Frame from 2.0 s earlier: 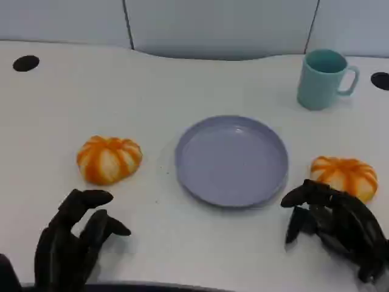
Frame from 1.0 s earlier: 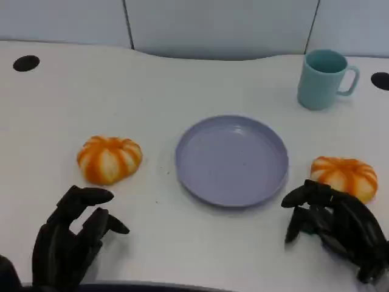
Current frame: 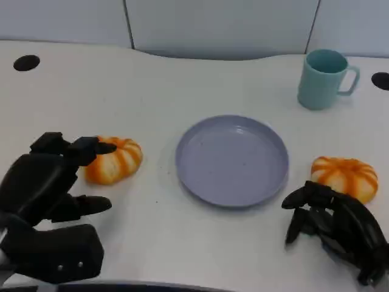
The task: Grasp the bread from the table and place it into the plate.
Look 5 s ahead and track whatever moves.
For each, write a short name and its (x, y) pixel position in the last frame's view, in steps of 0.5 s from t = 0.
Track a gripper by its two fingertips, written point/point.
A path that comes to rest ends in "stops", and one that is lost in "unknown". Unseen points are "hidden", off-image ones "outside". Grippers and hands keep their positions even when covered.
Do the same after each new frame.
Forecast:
orange-striped bread bun: (109, 160) (109, 160) (109, 160) (109, 160) (109, 160) (109, 161) (109, 164) (108, 166) (106, 151) (134, 127) (187, 120)
left gripper: (111, 204)/(116, 147) (113, 194)/(120, 132) (115, 185)/(125, 117) (116, 179)/(125, 119) (114, 179)/(122, 131) (112, 180)/(120, 140) (110, 182)/(118, 146) (108, 184)/(116, 153) (104, 170)/(111, 141) (129, 148)/(139, 119) (177, 140)/(192, 112)

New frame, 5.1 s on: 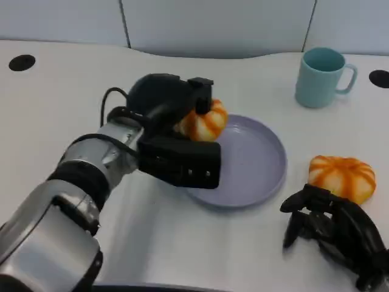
orange-striped bread bun: (199, 119) (229, 136) (232, 145) (235, 157) (239, 169) (240, 174) stops
left gripper: (188, 139)/(203, 111) (216, 155)/(234, 127) (218, 163)/(238, 137) (223, 160)/(240, 119) (229, 156)/(243, 100) (213, 159)/(222, 100) (180, 152)/(182, 99) (161, 174)/(145, 136) (147, 200)/(126, 167) (135, 223)/(111, 195) (132, 232)/(109, 206)

